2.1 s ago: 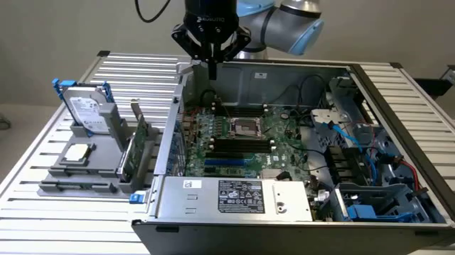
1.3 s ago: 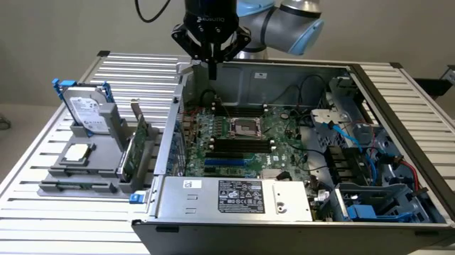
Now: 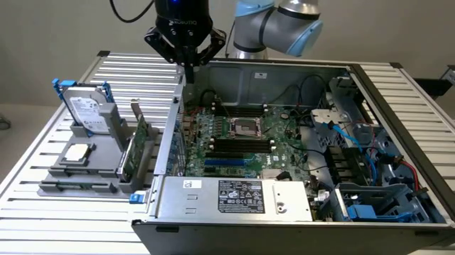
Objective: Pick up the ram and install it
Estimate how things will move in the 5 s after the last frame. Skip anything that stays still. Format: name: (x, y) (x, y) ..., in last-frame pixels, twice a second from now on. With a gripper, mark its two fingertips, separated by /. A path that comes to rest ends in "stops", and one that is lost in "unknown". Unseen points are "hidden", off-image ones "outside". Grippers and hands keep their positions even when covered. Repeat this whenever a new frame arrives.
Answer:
gripper: (192, 80)/(191, 80) (189, 82)/(189, 82) (183, 84)/(182, 84) (171, 86)/(171, 86) (160, 88)/(159, 88) (151, 90)/(150, 90) (142, 91)/(142, 91) (132, 93)/(131, 93) (124, 95)/(123, 95) (115, 97)/(115, 97) (107, 99)/(107, 99)

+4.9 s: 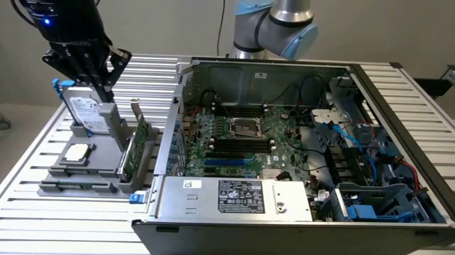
gripper: (109, 99)/(109, 99) (102, 101)/(102, 101) (95, 105)/(95, 105) (87, 108)/(87, 108) (80, 112)/(80, 112) (76, 115)/(75, 115) (72, 120)/(72, 120) (69, 124)/(69, 124) (66, 129)/(66, 129) (62, 133)/(61, 133) (62, 133)/(61, 133)

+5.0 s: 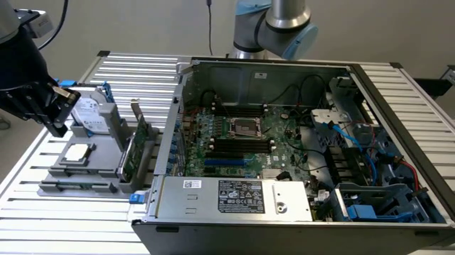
gripper: (62, 133)/(61, 133) (62, 133)/(61, 133) (62, 133)/(61, 133) (61, 134)/(61, 134) (62, 136)/(61, 136) (62, 137)/(62, 137) (62, 139)/(62, 139) (63, 140)/(62, 141) (63, 142)/(63, 142) stops

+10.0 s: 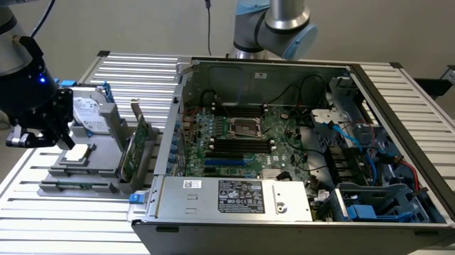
gripper: (68, 147)/(67, 148) (68, 147)/(67, 148) (69, 146)/(67, 149) (71, 144)/(65, 153) (73, 146)/(66, 158) (73, 150)/(67, 162) (73, 157)/(66, 169) (72, 165)/(65, 177) (72, 169)/(66, 182) (72, 172)/(66, 185) (73, 174)/(67, 187)

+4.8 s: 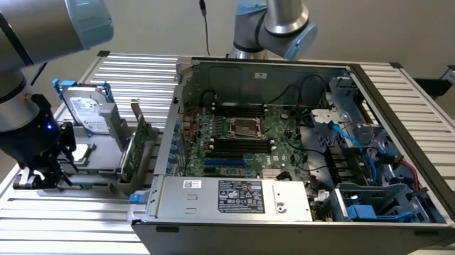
gripper: (72, 173)/(66, 186) (74, 174)/(69, 187) (77, 175)/(72, 187) (79, 177)/(74, 189) (81, 178)/(76, 190) (82, 180)/(77, 192) (82, 181)/(78, 193) (83, 181)/(78, 193) (82, 185)/(80, 190) stops

